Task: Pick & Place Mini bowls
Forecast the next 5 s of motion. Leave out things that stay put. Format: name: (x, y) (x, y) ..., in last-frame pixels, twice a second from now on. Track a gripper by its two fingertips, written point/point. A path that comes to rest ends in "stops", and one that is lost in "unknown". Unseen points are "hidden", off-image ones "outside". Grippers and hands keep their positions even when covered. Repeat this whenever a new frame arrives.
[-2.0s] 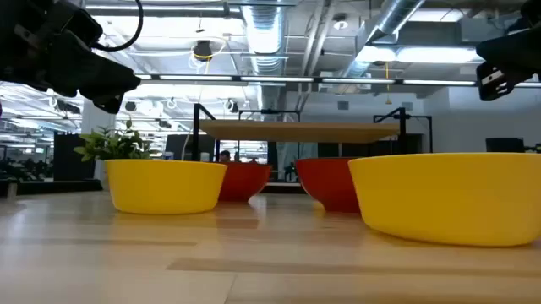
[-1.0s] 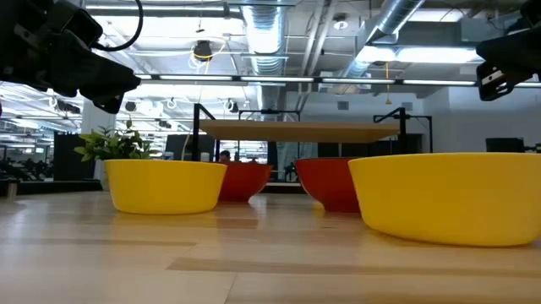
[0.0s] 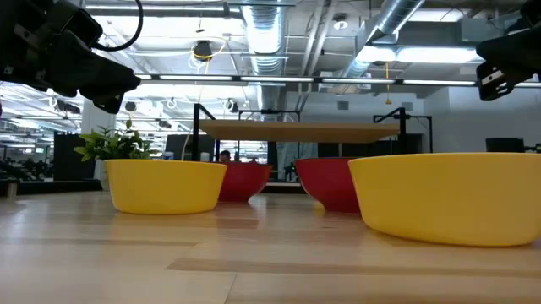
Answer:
robot's left gripper: (140, 82)/(131, 74) (140, 82)/(131, 74) (140, 82)/(131, 74) (142, 75)/(133, 68) (144, 60)/(137, 47) (158, 64)/(156, 51) (161, 66)/(159, 53) (188, 32)/(185, 18) (189, 2)/outside outside outside
robot's right gripper: (481, 49)/(481, 49) (481, 49)/(481, 49) (481, 49)/(481, 49) (481, 45)/(481, 45) outside (463, 15)/(463, 15) (460, 12)/(460, 12) outside outside (442, 11)/(442, 11) (388, 98)/(388, 98)

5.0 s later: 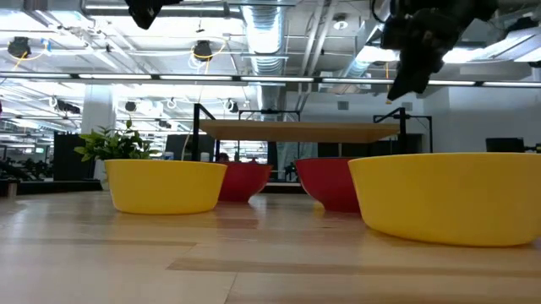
small yellow bowl: (166, 187) (166, 187) (166, 187) (166, 187) (166, 187) (166, 187) (166, 187) (166, 187) (166, 187) (165, 185) (177, 186)
robot's left gripper: outside (179, 37)/(175, 28) (181, 43)/(177, 35) (180, 40)/(175, 30) (117, 53)/(100, 43) (104, 116)/(82, 112) (122, 141)/(101, 143) (120, 149)/(98, 152) (112, 148)/(88, 150) (101, 165)/(76, 168) (118, 164)/(96, 168)
robot's right gripper: (388, 98)/(388, 98) (416, 90)/(416, 90) (444, 83)/(444, 83) (445, 83)/(438, 90) (452, 85)/(442, 94) stops

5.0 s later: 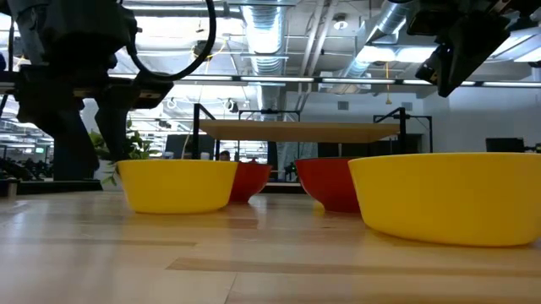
small yellow bowl: (177, 186) (178, 187) (178, 187) (178, 186) (180, 185) (187, 168) (203, 126) (219, 84) (234, 46) (247, 44) (261, 73)
robot's left gripper: (118, 164)/(96, 168) (131, 159)/(110, 164) (135, 159)/(113, 163) (135, 169)/(114, 174) (135, 169)/(121, 172) (130, 169)/(129, 169) (147, 122)/(147, 122) (177, 74)/(176, 74) (226, 26)/(226, 26) (235, 5)/(235, 5) (245, 53)/(244, 53)
robot's right gripper: (453, 86)/(443, 94) (452, 85)/(443, 94) (452, 85)/(443, 94) (452, 85)/(443, 94) (452, 86)/(443, 94) (452, 85)/(442, 94) (444, 81)/(435, 90) (387, 44)/(380, 53) (329, 27)/(326, 35) outside (296, 47)/(297, 52)

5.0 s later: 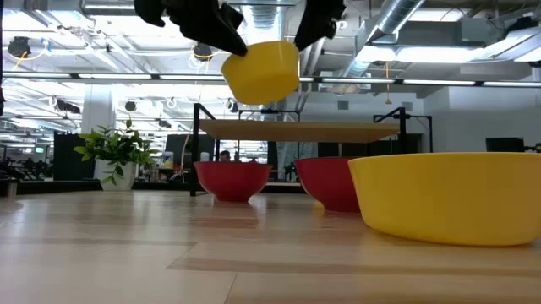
small yellow bowl: (261, 73) (262, 70) (263, 71) (266, 72) (266, 71) (264, 69) (267, 69) (269, 69) (270, 69) (274, 72) (288, 86)
robot's left gripper: (245, 53)/(244, 53) (245, 54)/(245, 54) (246, 56)/(246, 56) (250, 55)/(249, 55) (251, 54)/(250, 54) (251, 54)/(251, 54) (251, 54)/(251, 54) (253, 54)/(253, 54) (255, 51)/(255, 51) (257, 49)/(256, 49) (259, 49)/(255, 49)
robot's right gripper: (296, 47)/(297, 52) (281, 60)/(283, 65) (281, 60)/(283, 65) (284, 62)/(286, 67) (284, 63)/(287, 68) (280, 63)/(283, 67) (280, 64)/(283, 67) (289, 69)/(290, 71) (289, 70)/(289, 70) stops

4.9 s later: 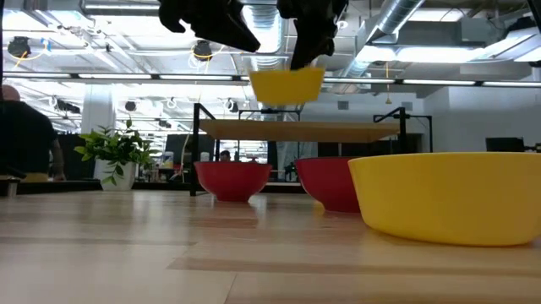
small yellow bowl: (287, 86) (296, 85) (310, 78) (325, 87) (340, 104) (344, 114) stops
robot's left gripper: (259, 49)/(255, 49) (259, 48)/(254, 48) (232, 15)/(230, 9) (223, 2)/outside (222, 3)/outside (223, 2)/outside (223, 2)/outside (223, 2)/outside (223, 2)/outside (220, 30)/(220, 21) (221, 37)/(221, 29)
robot's right gripper: (293, 71)/(293, 71) (301, 75)/(301, 75) (309, 74)/(309, 74) (330, 65)/(330, 65) (344, 90)/(344, 90) (345, 114)/(345, 114) (345, 113)/(345, 114) (340, 88)/(342, 92) (356, 26)/(356, 32) (377, 1)/(374, 10) (382, 24)/(374, 34)

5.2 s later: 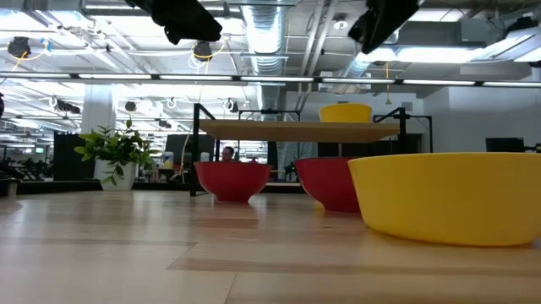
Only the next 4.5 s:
small yellow bowl: (343, 193) (343, 193) (343, 193) (343, 193) (343, 193) (345, 193) (346, 188) (347, 168) (352, 145) (368, 134)
robot's right gripper: (372, 47)/(364, 55) (358, 115)/(351, 118) (350, 154)/(345, 154) (337, 156)/(334, 156) (349, 177)/(346, 174) (353, 185)/(351, 183) (355, 183)/(355, 183) (354, 163)/(353, 163) (358, 138)/(358, 138) (373, 120)/(373, 120)

